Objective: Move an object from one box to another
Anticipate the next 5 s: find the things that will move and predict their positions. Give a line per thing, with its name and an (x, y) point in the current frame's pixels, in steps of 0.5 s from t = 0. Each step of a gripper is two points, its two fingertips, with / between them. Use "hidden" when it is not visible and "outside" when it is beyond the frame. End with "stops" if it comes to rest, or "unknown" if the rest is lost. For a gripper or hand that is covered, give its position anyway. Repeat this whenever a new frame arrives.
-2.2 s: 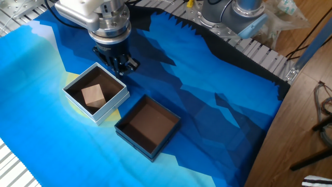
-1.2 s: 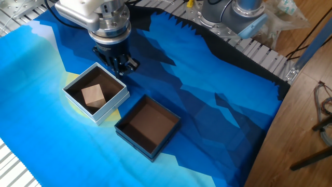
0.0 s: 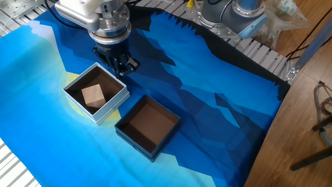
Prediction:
gripper: (122, 76)/(121, 76) (121, 77)/(120, 77) (121, 77)/(120, 77) (120, 77)/(120, 76) (119, 76)/(119, 76) (121, 74)/(121, 74) (120, 72)/(117, 70) (111, 80)/(94, 74) (113, 80)/(87, 76) (114, 81)/(87, 79) (112, 84)/(85, 84)

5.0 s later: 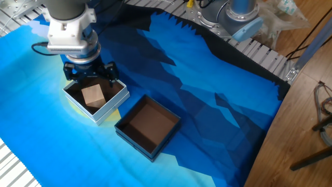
wooden cube: (94, 96) (94, 96) (94, 96) (94, 96) (95, 96) (95, 91) (98, 83) (110, 84) (130, 98) (143, 114) (145, 122)
gripper: (111, 84)/(84, 84) (108, 89)/(81, 90) (107, 92)/(81, 94) (108, 95)/(83, 97) (98, 98)/(97, 98) (97, 92)/(97, 92) (100, 82)/(100, 82) (116, 83)/(115, 82) (137, 99)/(137, 98) (148, 116)/(147, 116) (150, 127)/(142, 120)

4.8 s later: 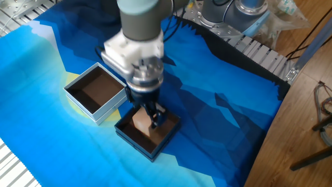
gripper: (148, 120)/(147, 120) (152, 127)/(140, 118) (159, 125)/(138, 112) (158, 124)/(139, 113) (151, 116)/(137, 108) (131, 92)/(130, 91) (115, 77)/(114, 77) (108, 90)/(108, 89) (105, 90)/(104, 90) (104, 80)/(104, 80) (103, 72)/(102, 72)

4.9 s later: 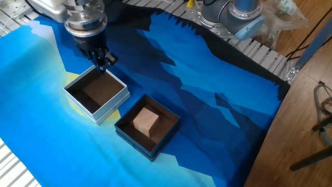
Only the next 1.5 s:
gripper: (103, 71)/(103, 71) (96, 79)/(95, 79) (85, 48)/(84, 48) (75, 25)/(75, 25)

